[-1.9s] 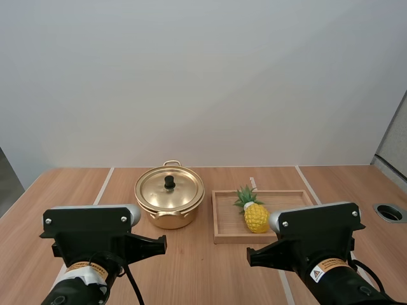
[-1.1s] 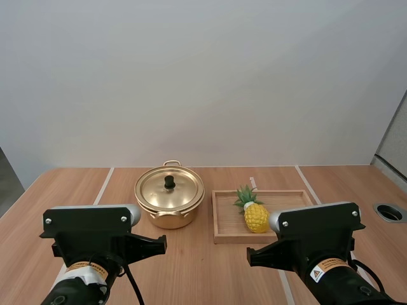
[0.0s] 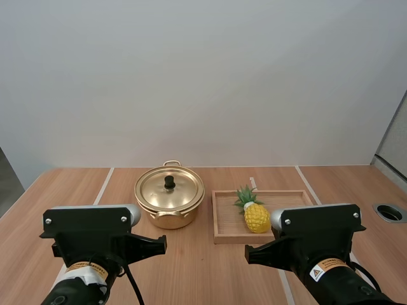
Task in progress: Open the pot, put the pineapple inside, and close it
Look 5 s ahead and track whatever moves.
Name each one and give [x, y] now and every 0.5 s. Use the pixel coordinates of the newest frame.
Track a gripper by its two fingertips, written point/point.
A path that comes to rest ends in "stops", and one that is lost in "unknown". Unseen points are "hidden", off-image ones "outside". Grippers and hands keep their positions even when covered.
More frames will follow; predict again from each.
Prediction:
left gripper: [117, 212]/[122, 213] [114, 164]/[121, 165] [83, 84]/[92, 86] outside outside outside outside [127, 102]/[165, 112] [134, 132]/[169, 143] [144, 160]/[175, 169] [152, 169]/[181, 177]
right gripper: [286, 215]/[291, 214] [295, 163]/[302, 162] [322, 91]/[330, 90] [324, 21]/[334, 19] [309, 28]/[317, 25] [300, 57]/[308, 55] [294, 88]/[302, 87] [288, 118]/[296, 118] [285, 126]/[293, 125] stops

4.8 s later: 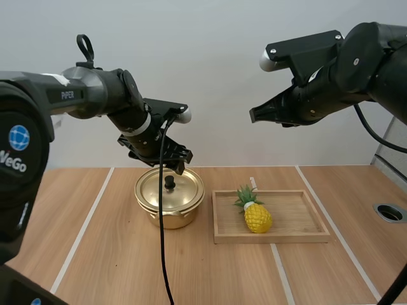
gold pot lid with black knob: [169, 188] [169, 188] [169, 188] [170, 188] [170, 189] [163, 147] [148, 76] [130, 19] [118, 0] stops
left gripper: [151, 166]/[181, 174] [153, 173]/[181, 180] [155, 179]/[182, 186] [160, 181]/[179, 186] [165, 182]/[176, 186] [158, 140]/[167, 143] [142, 66]/[153, 69] [123, 14]/[135, 16] [111, 0]/[124, 0] stops
right gripper: [284, 126]/[292, 126] [283, 126]/[291, 126] [282, 126]/[290, 126] [282, 126]/[290, 126] [282, 126]/[290, 126] [278, 126]/[287, 128] [273, 132]/[284, 135] [272, 139]/[283, 141] [267, 144]/[279, 144] [256, 154]/[288, 148] [250, 169]/[290, 161]

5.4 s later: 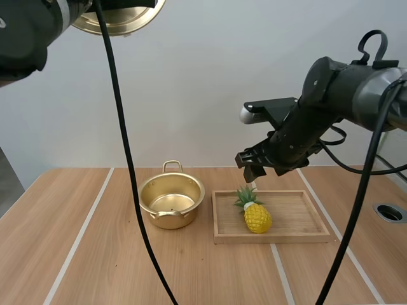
yellow toy pineapple: [254, 212] [254, 212] [254, 212] [254, 212] [254, 212] [255, 207] [261, 151] [270, 111] [272, 100] [254, 107] [240, 113]
right gripper: [247, 182]/[281, 175] [245, 193]/[275, 187] [246, 213]/[277, 205] [243, 222]/[273, 212] [242, 227]/[272, 217] [244, 222]/[272, 213] [250, 168]/[277, 159] [254, 127]/[286, 121] [253, 116]/[288, 111] [238, 122]/[269, 116] [226, 128]/[256, 122]

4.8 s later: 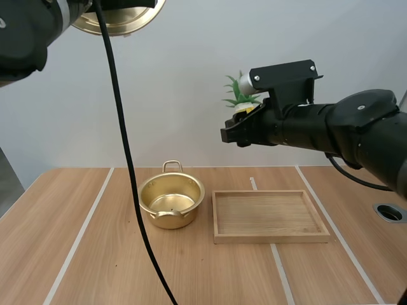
yellow toy pineapple: [246, 111] [231, 116] [204, 136] [187, 157] [181, 169] [176, 176] [170, 183] [169, 187] [170, 190] [170, 193] [169, 195]
right gripper: [231, 126]/[261, 120] [219, 131]/[247, 124] [195, 151]/[219, 141] [180, 173]/[201, 161] [173, 181]/[195, 174] [168, 187]/[190, 182] [162, 195]/[184, 189] [161, 199]/[183, 192] [161, 201]/[183, 195] [159, 202]/[186, 195] [158, 195]/[185, 188]

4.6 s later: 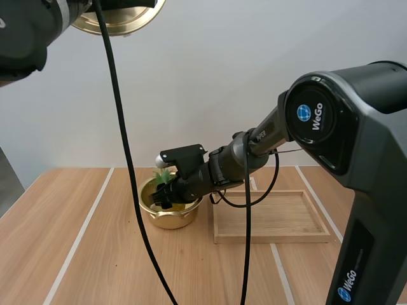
gold pot lid with black knob: [116, 0] [116, 0] [116, 0] [116, 0] [116, 0] [116, 0] [116, 0] [127, 9] [147, 67] [158, 113] [170, 159]
left gripper: [109, 0]/[122, 0] [109, 0]/[122, 0] [109, 0]/[122, 0] [109, 0]/[122, 0] [109, 0]/[122, 0] [109, 0]/[122, 0] [109, 0]/[122, 0] [120, 0]/[133, 0] [140, 57]/[152, 59] [152, 104]/[163, 106] [164, 151]/[174, 154]
right gripper: [158, 202]/[186, 194] [157, 194]/[184, 186] [156, 186]/[182, 178] [178, 156]/[194, 152] [214, 125]/[223, 123] [270, 91]/[278, 90] [326, 57]/[334, 56] [322, 79]/[330, 77] [304, 114]/[312, 113] [304, 118]/[312, 116] [305, 121]/[312, 119]

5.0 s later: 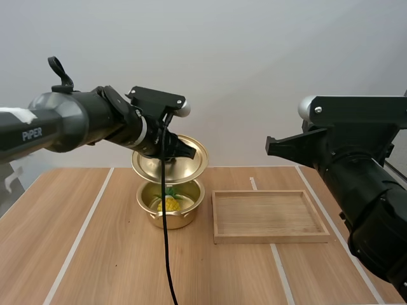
gold pot lid with black knob: [170, 159] [170, 170] [170, 180] [171, 187] stops
left gripper: [164, 151]/[174, 154] [165, 163]/[175, 165] [166, 174]/[175, 177] [167, 181]/[176, 184] [166, 182]/[176, 185] [166, 183]/[176, 186] [162, 168]/[179, 171] [158, 147]/[183, 152] [141, 129]/[175, 134] [107, 115]/[149, 115] [73, 100]/[123, 97]
right gripper: [305, 121]/[312, 119] [305, 121]/[312, 119] [305, 121]/[312, 119] [305, 121]/[312, 119] [305, 121]/[312, 119] [305, 121]/[312, 119] [311, 122]/[319, 120] [320, 123]/[328, 121] [323, 121]/[330, 119] [317, 114]/[325, 113] [311, 108]/[319, 107]

